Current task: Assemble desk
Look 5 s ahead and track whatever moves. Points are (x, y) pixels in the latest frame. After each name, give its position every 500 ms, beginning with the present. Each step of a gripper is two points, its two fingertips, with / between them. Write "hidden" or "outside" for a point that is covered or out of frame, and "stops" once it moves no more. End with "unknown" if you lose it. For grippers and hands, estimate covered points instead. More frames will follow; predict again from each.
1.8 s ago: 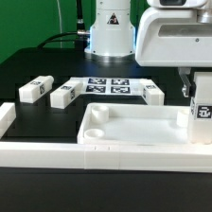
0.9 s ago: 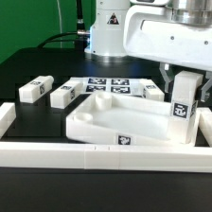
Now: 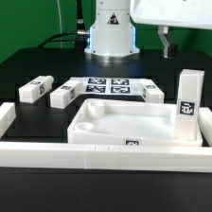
white desk top: (135, 125) (135, 125) (135, 125) (135, 125) (135, 125) (135, 125) (135, 125) (135, 125) (135, 125) (138, 124) (142, 126)
white desk leg: (189, 105) (189, 105) (189, 105) (189, 105) (189, 105) (189, 105) (189, 105) (189, 105) (189, 105) (198, 107) (203, 107)
gripper: (175, 56)/outside (174, 58)/outside (157, 58)/(199, 58) (152, 62)/(191, 60) (146, 71)/(181, 69) (144, 75)/(178, 73) (142, 78)/(174, 75) (140, 81)/(170, 77) (140, 85)/(170, 80) (136, 85)/(166, 81) (134, 83)/(164, 79)

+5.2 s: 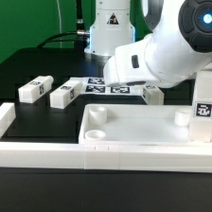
white desk leg: (152, 92) (152, 92) (152, 92) (152, 92) (152, 92) (152, 92) (152, 92) hidden hidden hidden (140, 82)
gripper: (134, 83)/(164, 79) (134, 83)/(164, 79) (131, 82)/(160, 79) (119, 80)/(150, 81) (127, 82)/(158, 82) (126, 82)/(156, 82) (131, 86)/(161, 86) (135, 93)/(165, 93) (134, 94)/(164, 94) (140, 94)/(154, 94) (132, 79)/(146, 79)

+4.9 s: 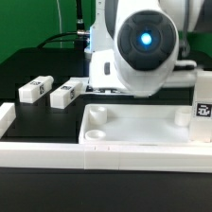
white desk leg: (140, 85) (137, 71) (137, 66) (137, 68) (134, 68) (130, 67) (124, 69) (112, 74) (106, 74) (99, 83) (98, 87)
gripper: (134, 86)/(148, 86) (130, 69)/(144, 68) (128, 63)/(144, 62) (128, 61)/(145, 60) (126, 43)/(143, 41) (122, 44)/(140, 43) (117, 46)/(135, 45) (102, 51)/(122, 51) (96, 50)/(116, 51) (89, 58)/(109, 59) (86, 63)/(106, 64)

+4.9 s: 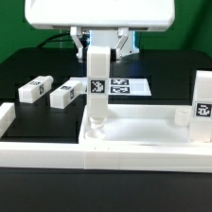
white desk top: (144, 129) (144, 129) (144, 128) (144, 128) (141, 127) stops
white desk leg: (204, 107) (204, 107) (203, 107) (202, 107) (199, 104) stops
white desk leg: (98, 86) (97, 91) (96, 96) (95, 101) (95, 102) (92, 103) stops
gripper: (88, 60)/(109, 61) (85, 69)/(105, 69) (86, 70)/(107, 71) (86, 78)/(106, 78) (87, 77)/(107, 79) (75, 76)/(118, 80) (71, 59)/(117, 62) (74, 54)/(122, 56) (71, 67)/(117, 65) (66, 71)/(112, 69) (58, 75)/(105, 76)

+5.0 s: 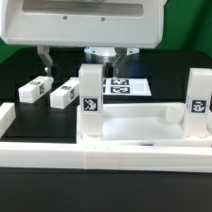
white desk top: (140, 126) (140, 126) (133, 127) (133, 127) (135, 126) (139, 126) (144, 129) stops
white desk leg: (198, 103) (198, 103) (189, 104) (190, 104) (191, 103) (196, 103) (204, 107) stops
white desk leg: (91, 103) (91, 103) (87, 103) (86, 103) (87, 102) (90, 102) (95, 103) stops
gripper: (58, 75)/(105, 76) (55, 77)/(102, 77) (76, 80)/(97, 80) (76, 80)/(97, 81) (78, 79)/(98, 82) (82, 78)/(96, 84) (89, 78)/(98, 85) (91, 78)/(93, 85) (94, 78)/(90, 84) (99, 75)/(93, 88) (92, 75)/(101, 89)

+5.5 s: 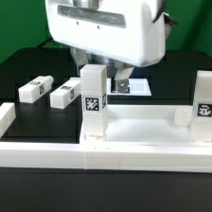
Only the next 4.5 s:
gripper: (86, 77)/(116, 88) (82, 80)/(122, 86) (74, 83)/(119, 84) (86, 83)/(106, 84) (86, 83)/(105, 84) (85, 83)/(99, 86) (88, 82)/(96, 87) (94, 82)/(93, 88) (101, 83)/(94, 89) (103, 80)/(98, 92)

